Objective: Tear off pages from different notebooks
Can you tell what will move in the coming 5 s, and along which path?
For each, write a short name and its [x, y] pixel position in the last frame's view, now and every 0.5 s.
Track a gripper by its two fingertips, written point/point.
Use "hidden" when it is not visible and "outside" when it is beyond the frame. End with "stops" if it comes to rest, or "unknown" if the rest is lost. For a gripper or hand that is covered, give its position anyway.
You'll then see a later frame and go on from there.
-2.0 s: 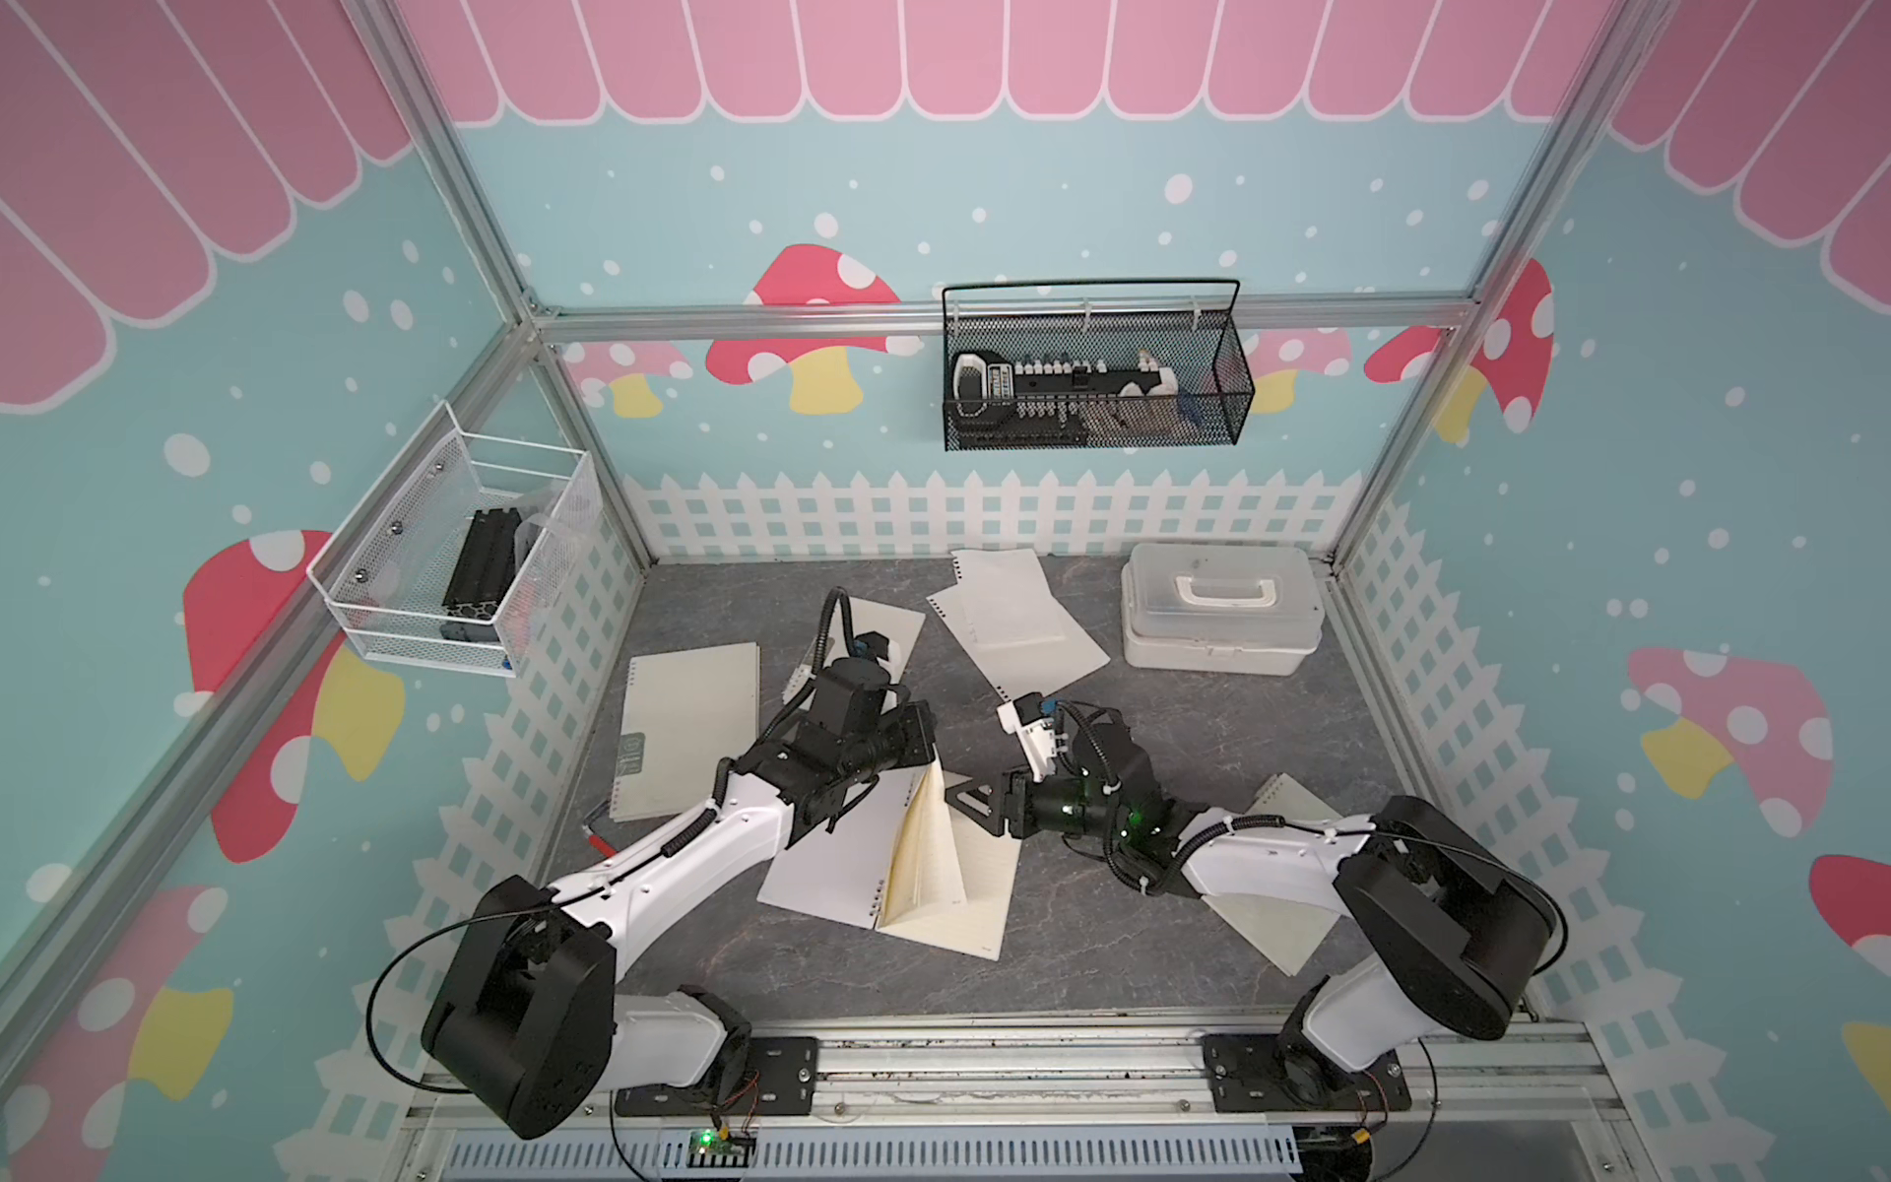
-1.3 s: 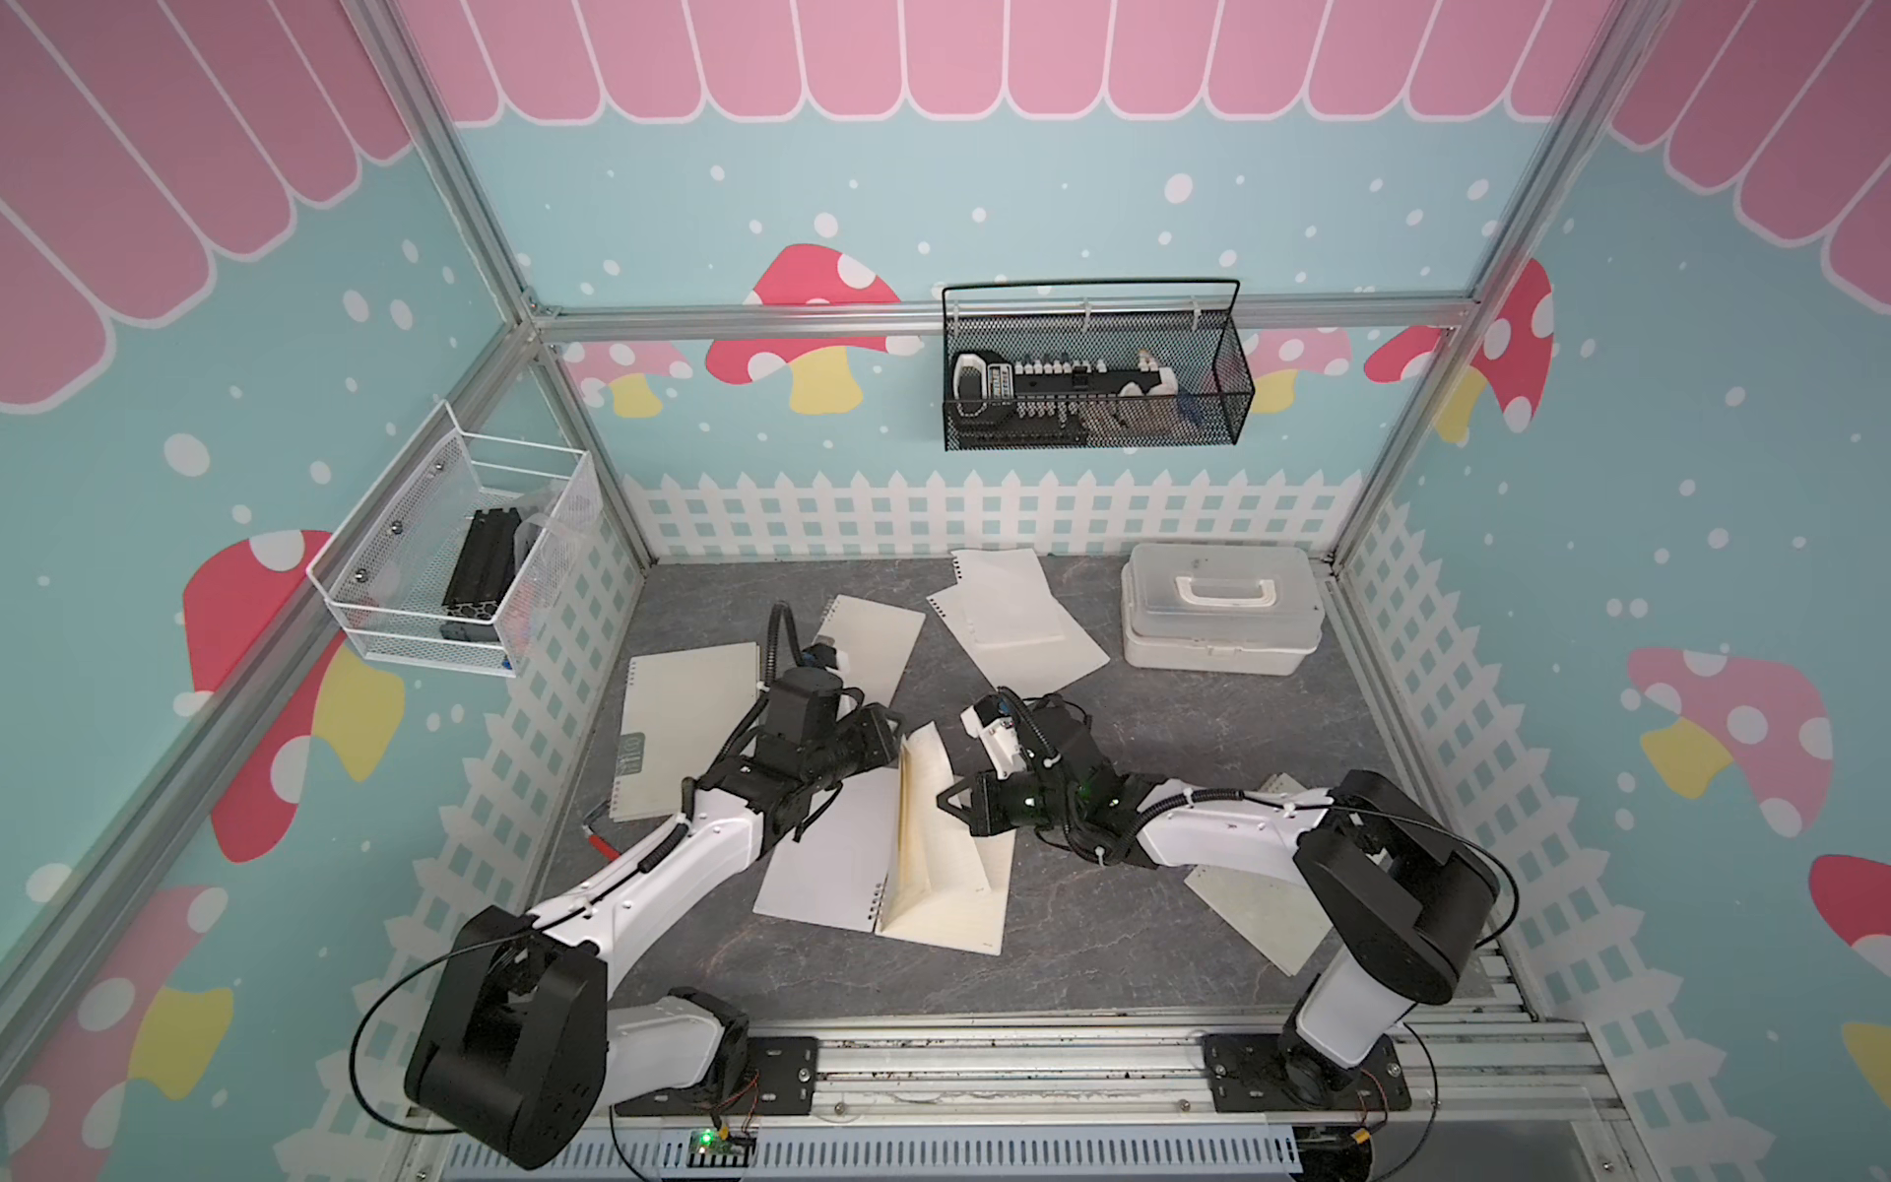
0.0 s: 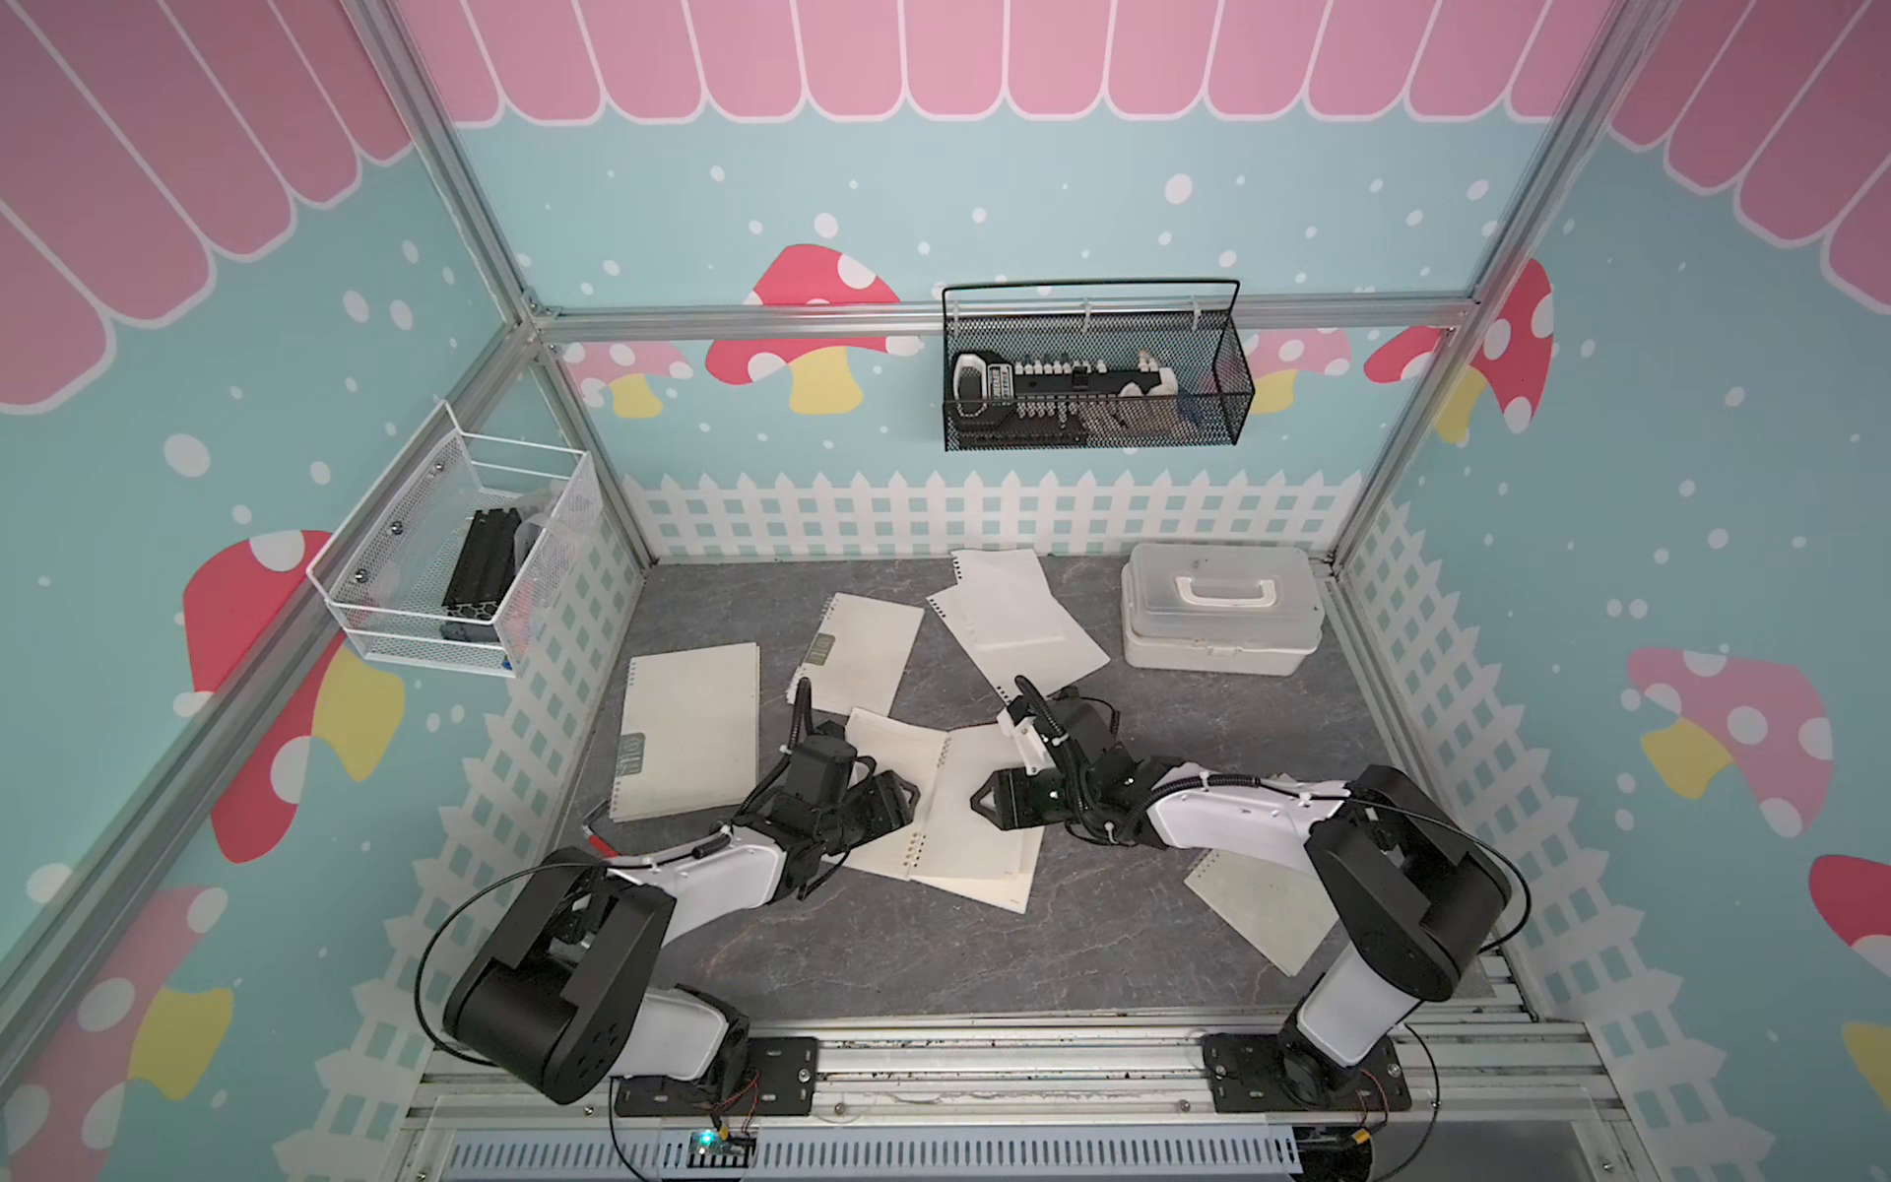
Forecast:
cream spiral notebook: [942, 810] [949, 815] [956, 820] [963, 824] [963, 829] [979, 836] [989, 835] [987, 828] stops
cream notebook page: [981, 807] [991, 806] [1001, 805] [1011, 804] stops
robot's left gripper: [880, 810]/[917, 793] [878, 808]/[918, 789] [764, 771]/[812, 727] [842, 767]/[881, 731] [906, 755]/[937, 727] [909, 764]/[920, 736] [923, 753]/[933, 734] [926, 765]/[930, 762] [896, 745]/[897, 744] [886, 741]/[887, 740] [906, 752]/[918, 742]
robot's right gripper: [973, 801]/[998, 798] [993, 765]/[997, 765] [980, 734]/[981, 734] [989, 753]/[989, 753] [986, 759]/[987, 758] [992, 762]/[993, 761] [1000, 765]/[1001, 764] [1001, 765]/[1002, 764] [1006, 768]/[1021, 758] [1001, 785]/[1026, 782] [1006, 790]/[1026, 788]

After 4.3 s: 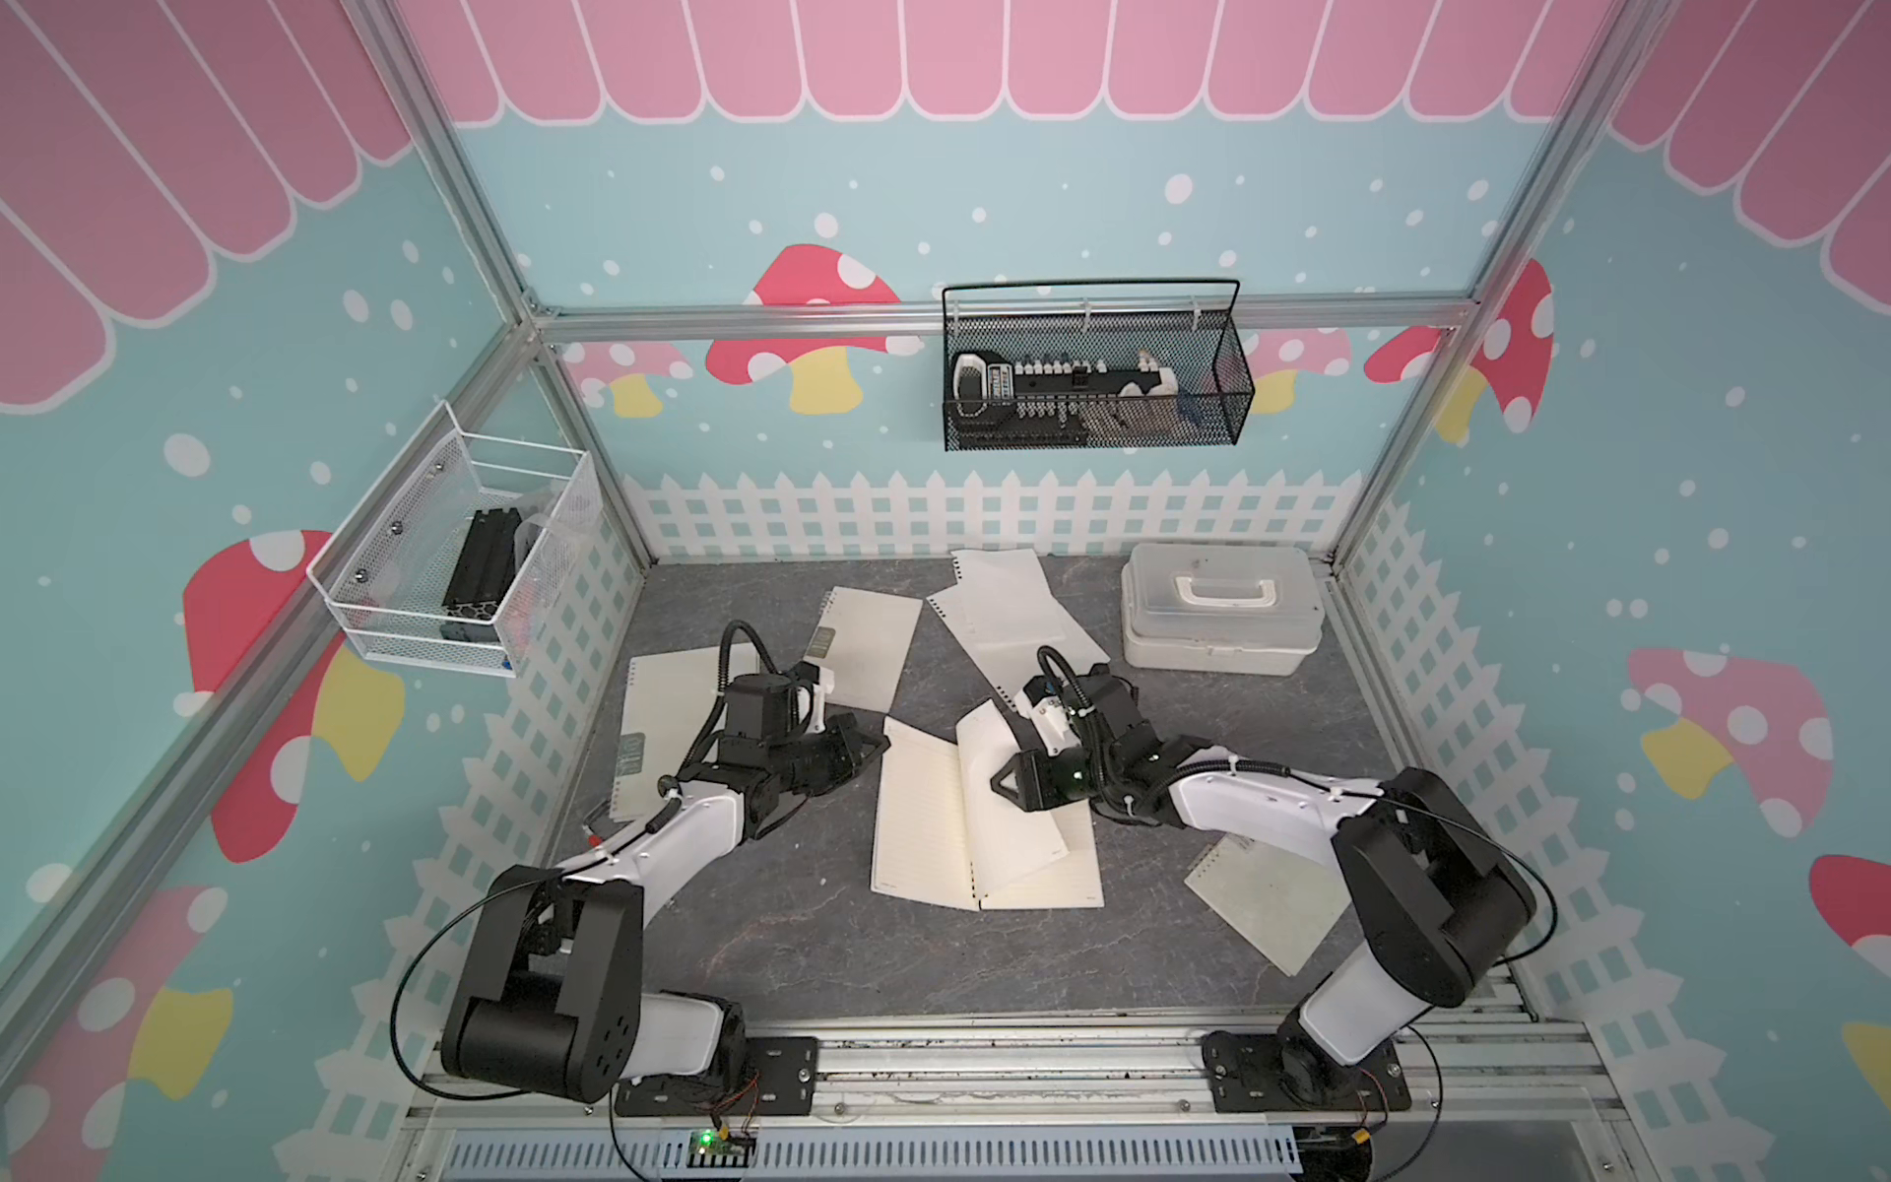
cream spiral notebook: [984, 819] [984, 819] [987, 821] [972, 819] [969, 823] [943, 818] [911, 810] [877, 819] [846, 806] stops
cream notebook page: [1011, 798] [1016, 807] [1019, 804] [1014, 814] [1002, 827] [978, 874] [953, 929] [975, 798] [1005, 665] [1019, 632] [1024, 667]
robot's left gripper: [887, 743]/[888, 743] [904, 748]/[916, 738] [909, 744]/[910, 744] [893, 739]/[894, 738] [879, 743]/[880, 742] [851, 740]/[852, 740] [817, 742]/[818, 741] [756, 747]/[758, 747] [753, 716]/[755, 715] [793, 714]/[866, 705] [853, 725]/[927, 718]
robot's right gripper: [994, 783]/[1019, 777] [1003, 791]/[1025, 789] [1001, 774]/[1030, 772] [1000, 761]/[1015, 760] [967, 789]/[967, 788] [907, 876]/[907, 875] [890, 995]/[890, 994] [1010, 659]/[1011, 659] [1026, 608]/[1035, 607] [1045, 620]/[1107, 609] [1253, 778]/[1334, 802]

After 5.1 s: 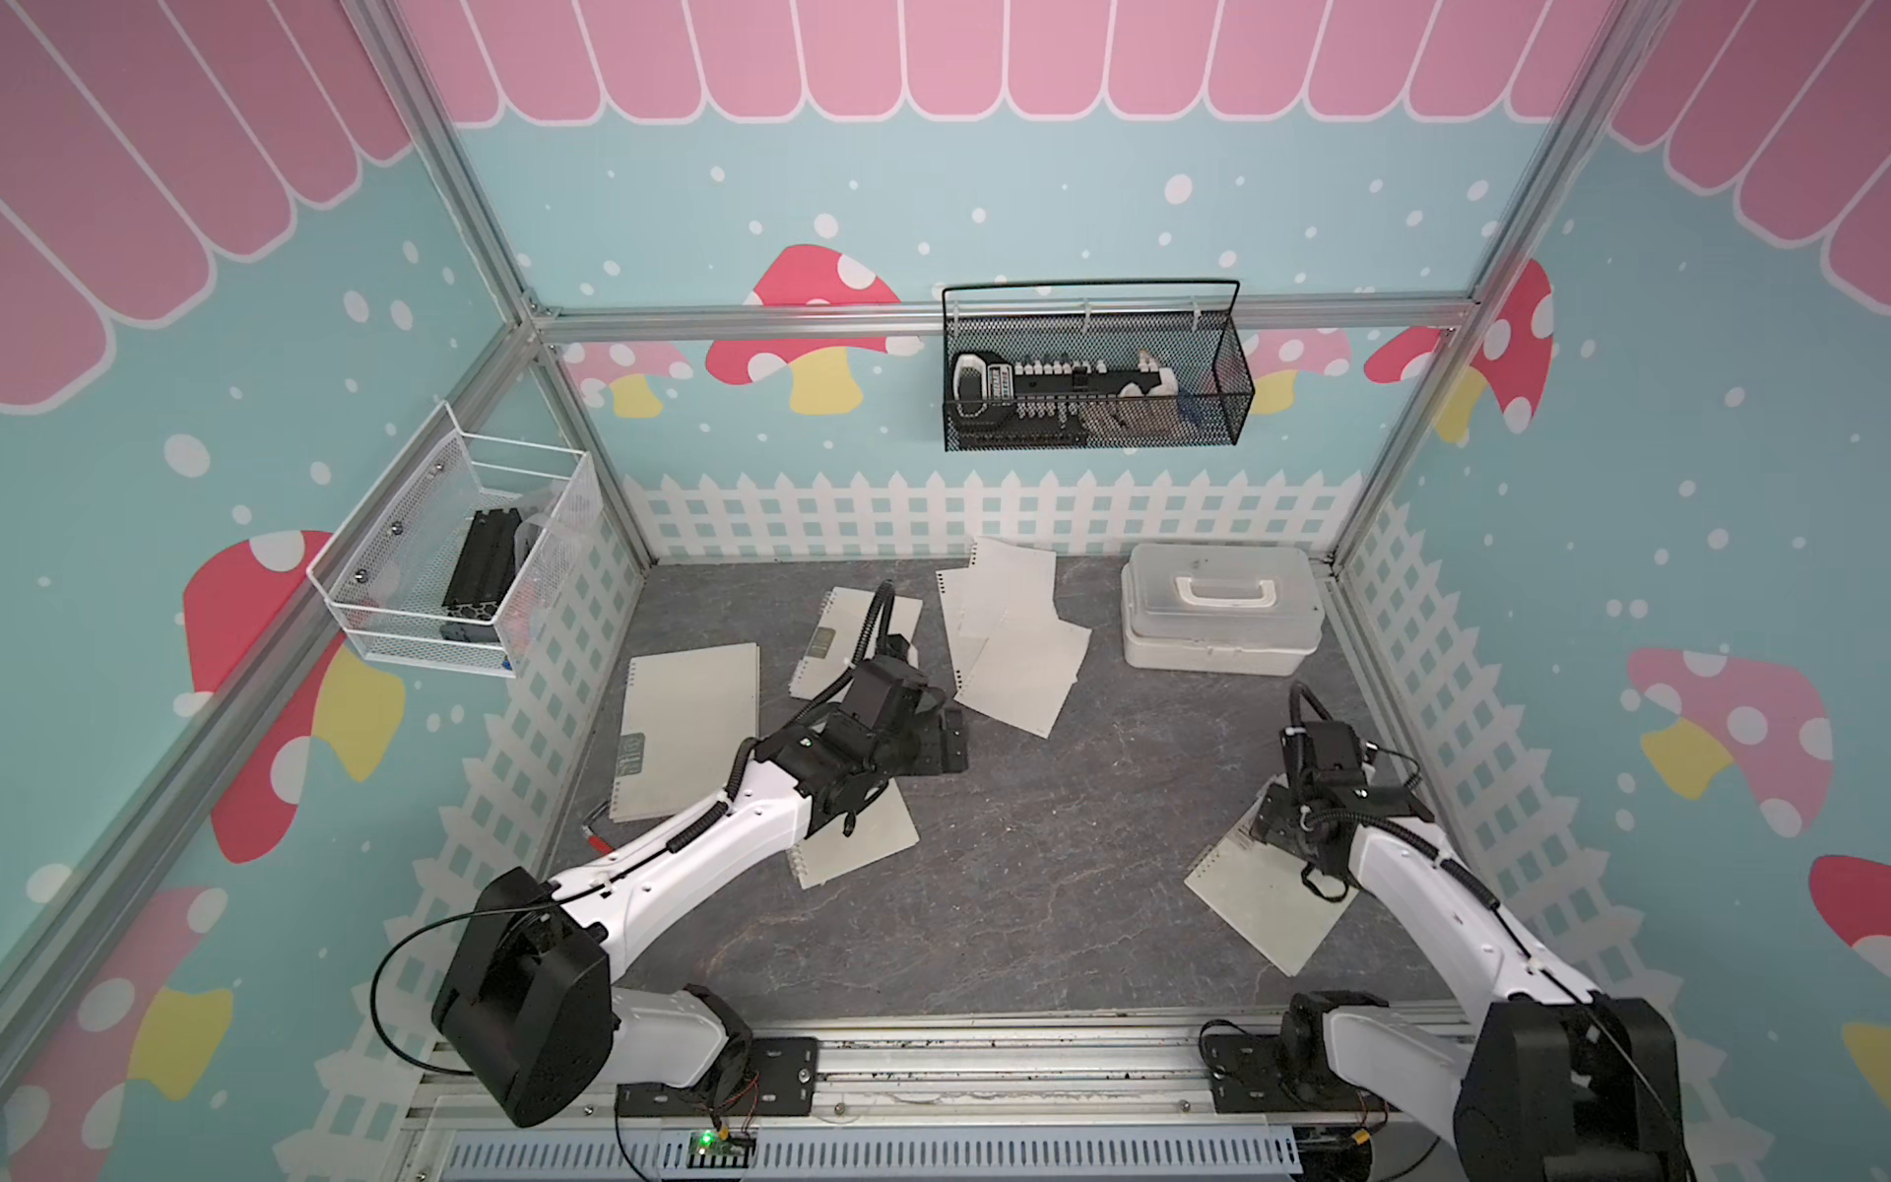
spiral notebook with translucent cover: [1288, 875] [1279, 869] [1181, 802] [1129, 780] [1131, 781] [1137, 787] [1132, 790] [1127, 794] [1084, 845] stops
robot's left gripper: [894, 729]/[967, 728] [981, 743]/[1047, 752] [1017, 742]/[1082, 755] [1034, 732]/[1097, 746] [1072, 777]/[1108, 782] [1016, 856]/[1047, 856] [1029, 763]/[1086, 763] [1074, 780]/[1119, 781] [1023, 858]/[1057, 855] [989, 826]/[1037, 818] [991, 809]/[1039, 797]
robot's right gripper: [1281, 827]/[1360, 865] [1272, 848]/[1338, 902] [1184, 786]/[1245, 812] [1151, 793]/[1196, 805] [1145, 801]/[1166, 807] [1085, 817]/[1106, 818] [1159, 778]/[1204, 788] [1152, 776]/[1177, 783] [1109, 816]/[1133, 818] [1102, 820]/[1126, 823] [1081, 793]/[1103, 795]

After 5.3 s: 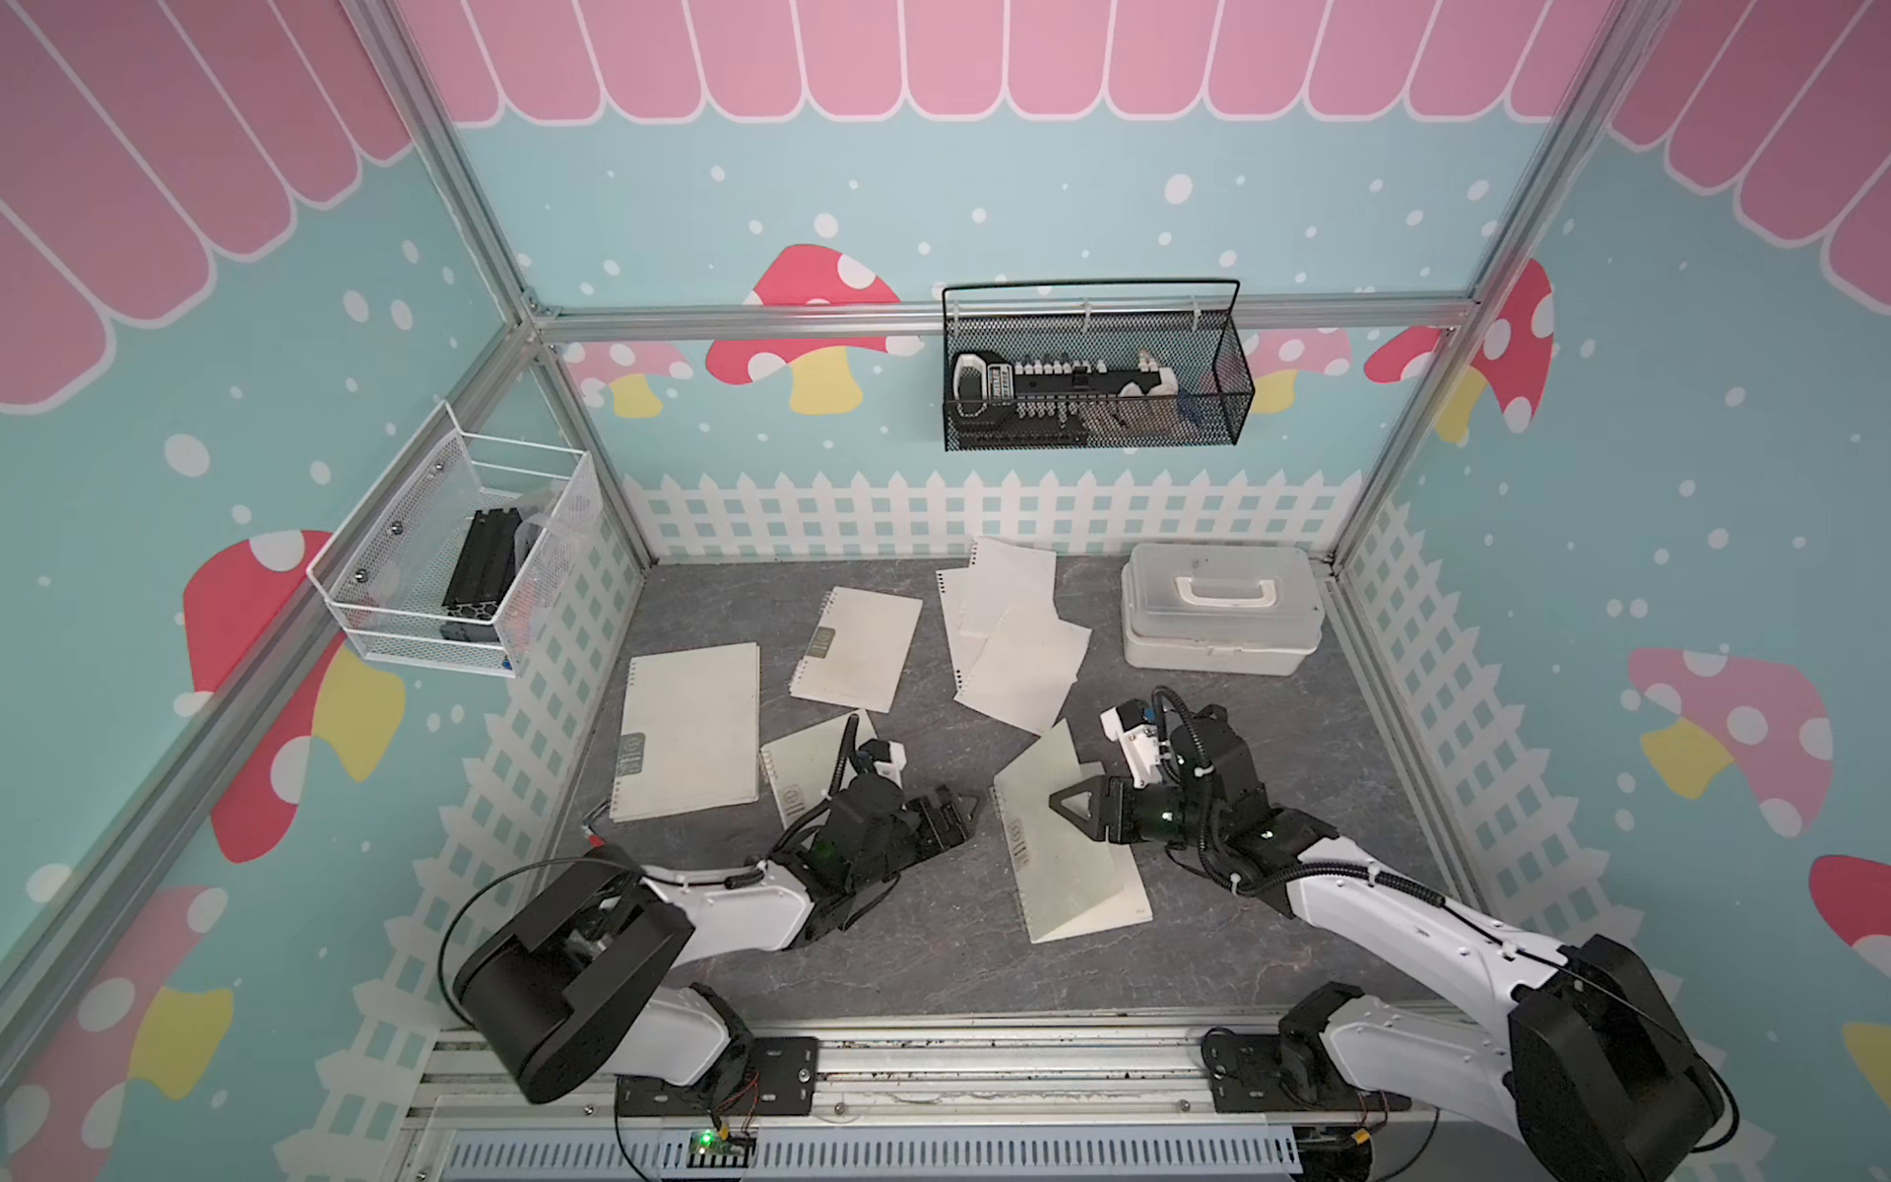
spiral notebook with translucent cover: [1070, 839] [1070, 845] [1070, 845] [1073, 842] [1056, 850] [1036, 854] [1022, 854] [1014, 854] stops
robot's left gripper: [935, 822]/[984, 798] [971, 771]/[1015, 751] [1000, 780]/[1031, 765] [1001, 784]/[1030, 771] [970, 787]/[1013, 765] [939, 794]/[981, 773] [925, 784]/[939, 778] [921, 783]/[922, 783] stops
robot's right gripper: [1050, 800]/[1072, 800] [999, 815]/[1023, 809] [1004, 812]/[1029, 804] [1063, 808]/[1096, 802] [1022, 827]/[1047, 817] [966, 845]/[987, 825] [1073, 803]/[1110, 801] [1074, 841]/[1103, 842] [1067, 835]/[1096, 833] [1073, 840]/[1108, 835] [1067, 849]/[1094, 847]

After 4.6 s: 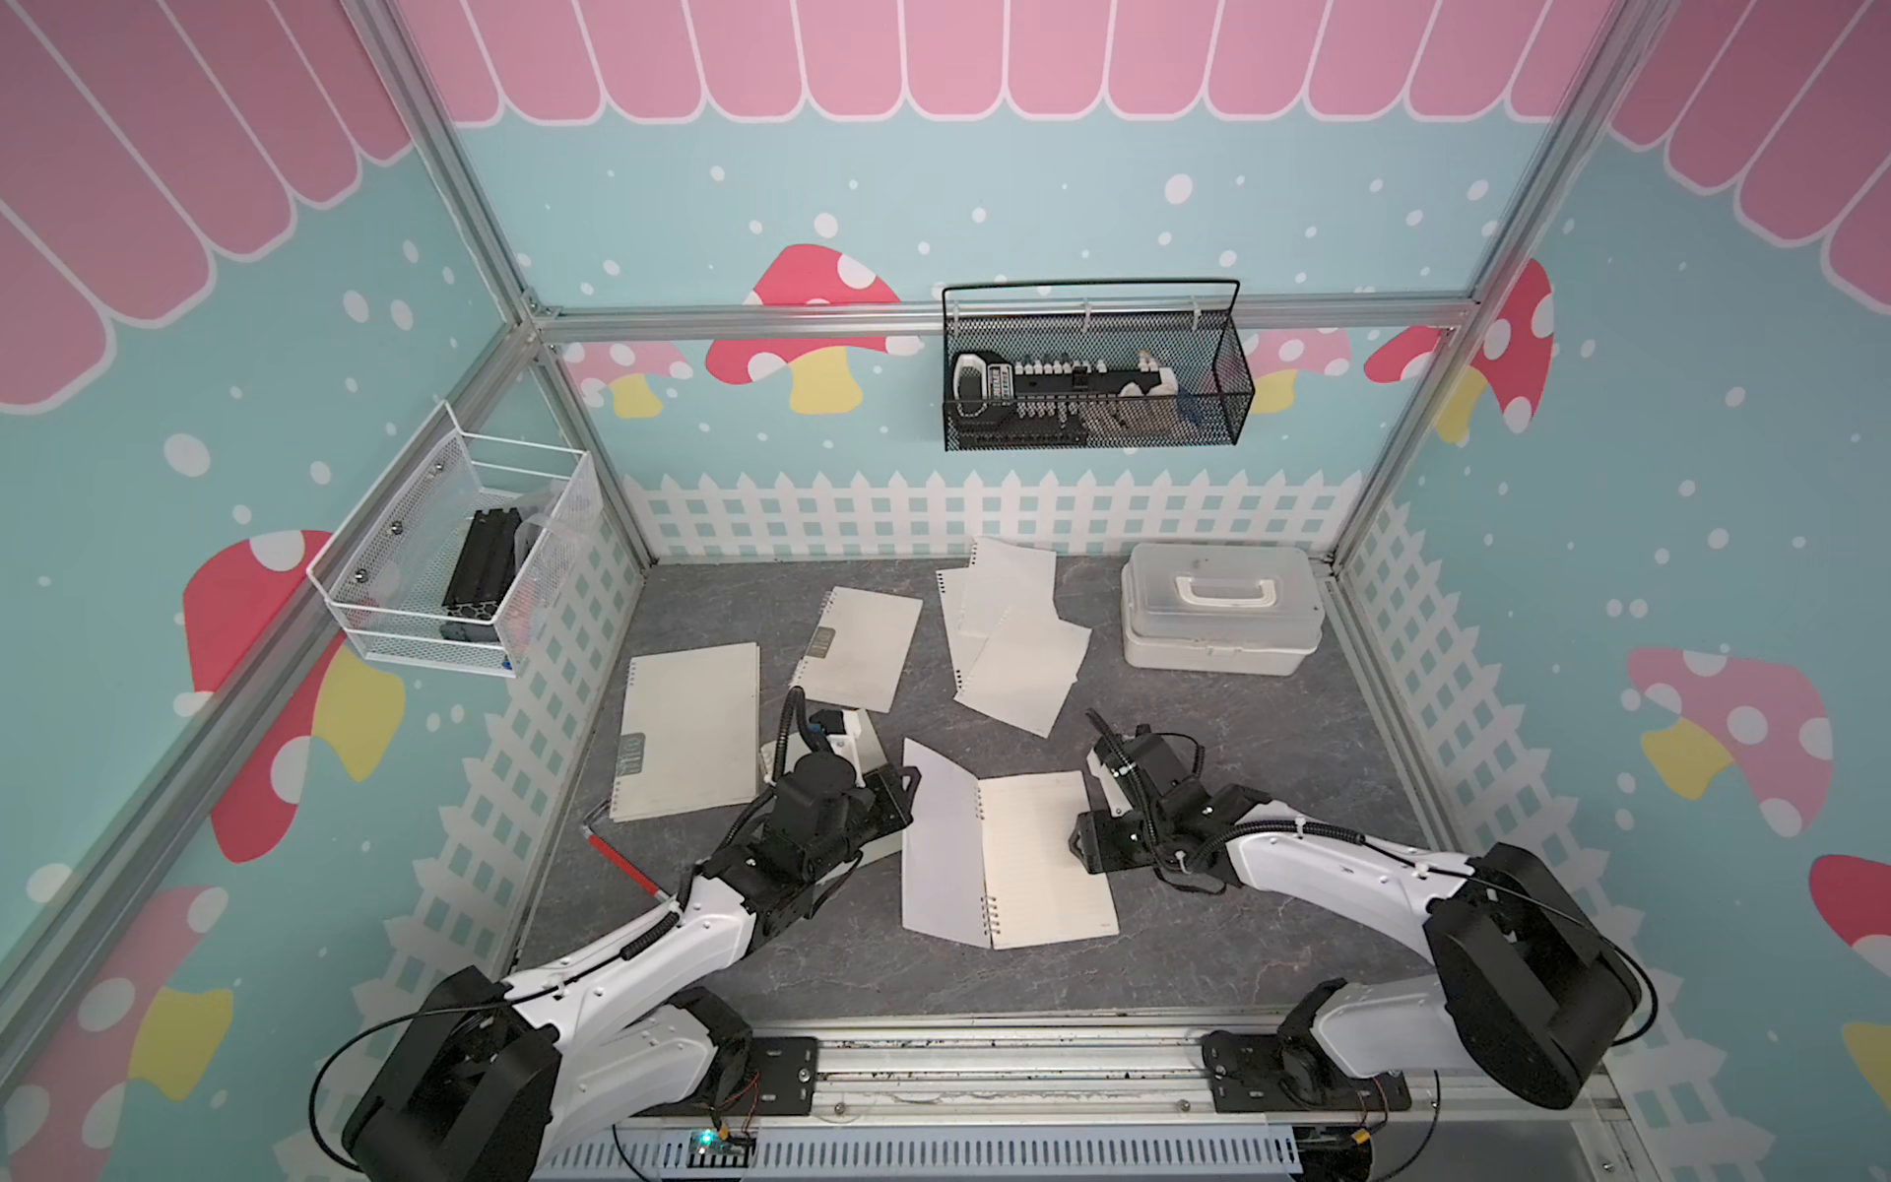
robot's right gripper: [1072, 845]/[1108, 840] [1066, 845]/[1093, 842] [1064, 843]/[1090, 838] [1041, 832]/[1065, 824] [1024, 832]/[1058, 818] [1027, 819]/[1066, 800] [1022, 828]/[1065, 797] [1012, 831]/[1066, 785] [1027, 842]/[1091, 817] [1026, 827]/[1065, 816] [1015, 817]/[1052, 801]

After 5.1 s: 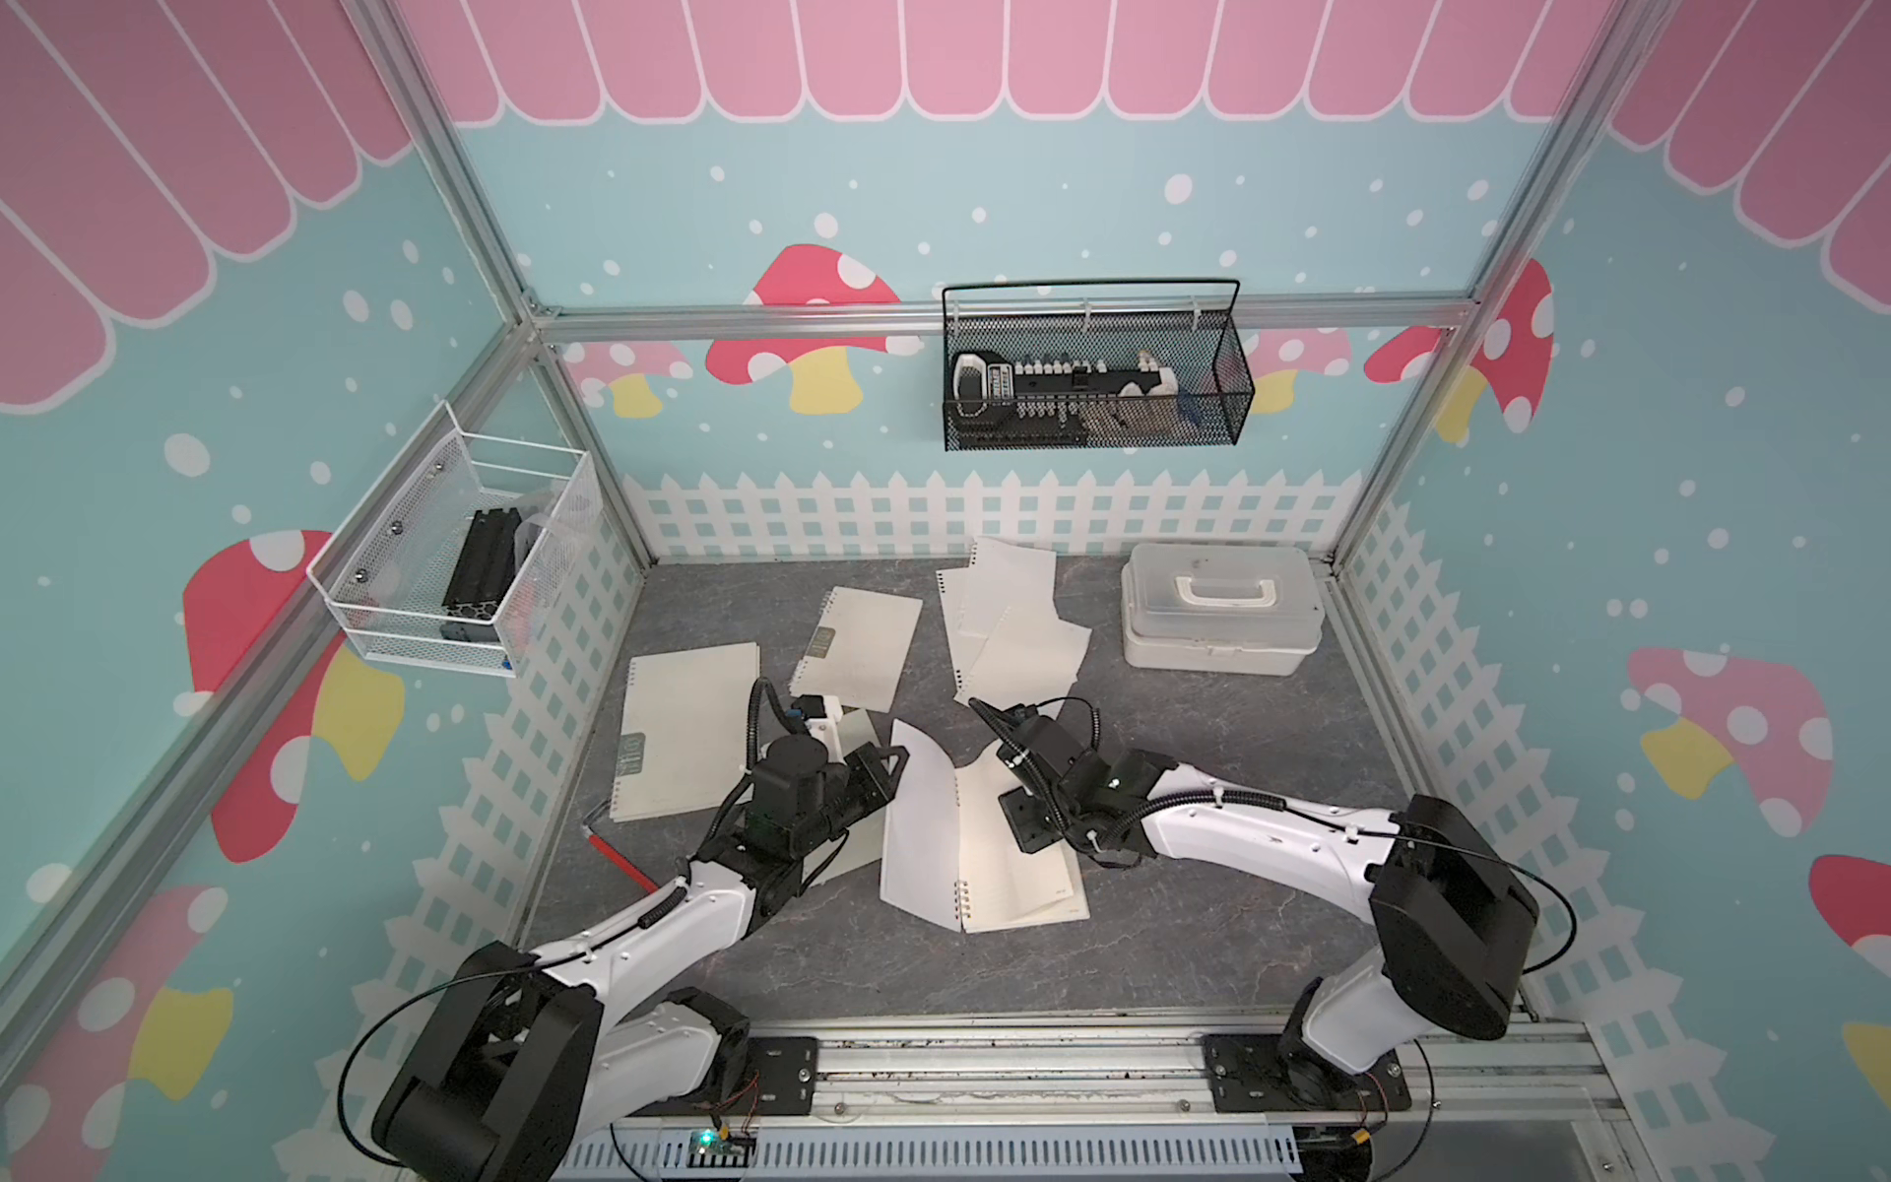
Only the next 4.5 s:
cream notebook page: [1013, 836] [1011, 839] [1007, 838] [998, 835] [990, 833] [984, 827] [991, 817] [1008, 823] [1000, 822] [959, 839]
robot's right gripper: [1010, 814]/[1046, 796] [997, 817]/[1033, 795] [990, 809]/[1024, 787] [991, 802]/[1023, 780] [981, 796]/[1006, 775] [975, 790]/[990, 776] [954, 826]/[979, 798] [961, 804]/[1009, 785] [982, 788]/[1016, 782] [969, 797]/[970, 796]

